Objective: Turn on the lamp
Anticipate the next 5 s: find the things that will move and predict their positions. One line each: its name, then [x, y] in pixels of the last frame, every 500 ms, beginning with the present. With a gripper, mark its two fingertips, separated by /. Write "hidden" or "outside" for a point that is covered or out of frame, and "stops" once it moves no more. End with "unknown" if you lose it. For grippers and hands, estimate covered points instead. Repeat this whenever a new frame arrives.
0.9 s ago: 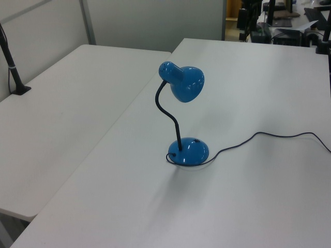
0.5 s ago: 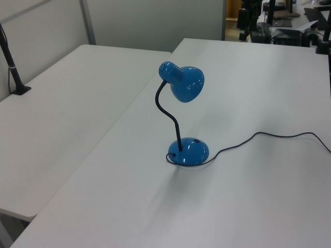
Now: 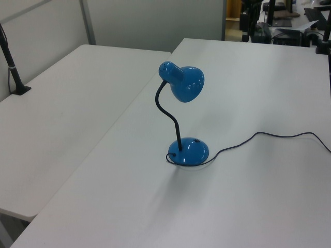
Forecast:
gripper: [251, 35]/[246, 41] [249, 40]/[249, 40] [242, 47]/[242, 47] [228, 83]/[228, 83] [211, 108]/[211, 108] [202, 125]/[203, 125] [198, 133]/[198, 133] [196, 138]/[196, 138] [195, 139]/[195, 139] [194, 139]/[194, 139] [192, 140]/[192, 140]

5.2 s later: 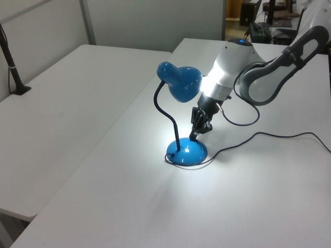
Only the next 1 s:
gripper: [192, 138]/[192, 138] [213, 120]/[213, 120] [235, 86]/[235, 86]

